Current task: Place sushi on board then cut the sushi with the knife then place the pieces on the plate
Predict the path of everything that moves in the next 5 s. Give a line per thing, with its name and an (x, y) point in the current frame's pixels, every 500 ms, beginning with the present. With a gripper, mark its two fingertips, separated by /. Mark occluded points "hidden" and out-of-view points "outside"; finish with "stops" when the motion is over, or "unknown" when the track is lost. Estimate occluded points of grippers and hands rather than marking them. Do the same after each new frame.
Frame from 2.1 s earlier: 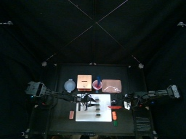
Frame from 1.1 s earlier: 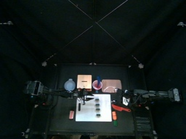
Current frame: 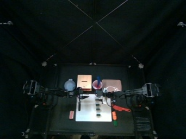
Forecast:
dark green sushi piece: (97, 100) (97, 100) (99, 99) (101, 95) (104, 91) (106, 87) (106, 87) (106, 87) (106, 87) hidden hidden
dark green sushi piece: (98, 105) (98, 105) (98, 105) (98, 105) (98, 105) (98, 105) (98, 105) (98, 105) (99, 104) (103, 97) (105, 93)
right gripper: (97, 97)/(97, 100) (96, 98)/(96, 102) (98, 98)/(98, 101) (101, 94)/(101, 96) (104, 89)/(103, 92) (106, 88)/(104, 91) (100, 98)/(100, 101) (98, 102)/(98, 106) (98, 102)/(98, 105) (103, 95)/(102, 98) (106, 91)/(105, 94)

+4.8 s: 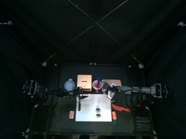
dark green sushi piece: (105, 93) hidden hidden hidden hidden (111, 86) (111, 86) hidden hidden hidden hidden
dark green sushi piece: (98, 110) (98, 110) (98, 110) (98, 110) (98, 110) (98, 110) (98, 110) (106, 96) (111, 90) stops
right gripper: (106, 91)/(105, 94) (106, 90)/(105, 93) (106, 90)/(105, 93) (105, 91)/(104, 95) (101, 99)/(100, 103) (97, 107)/(97, 111) (98, 108)/(98, 111) (106, 94)/(105, 97) (112, 88)/(110, 91) (113, 88)/(111, 90) (111, 89)/(109, 93)

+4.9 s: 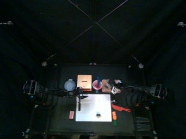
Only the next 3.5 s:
dark green sushi piece: (98, 115) (98, 115) (98, 115) (98, 115) (98, 115) (100, 113) (108, 98) (115, 87)
right gripper: (113, 87)/(111, 91) (104, 98)/(103, 101) (100, 109)/(100, 113) (98, 112)/(99, 115) (97, 114)/(98, 117) (99, 111)/(100, 114) (108, 97)/(108, 100) (116, 86)/(114, 88)

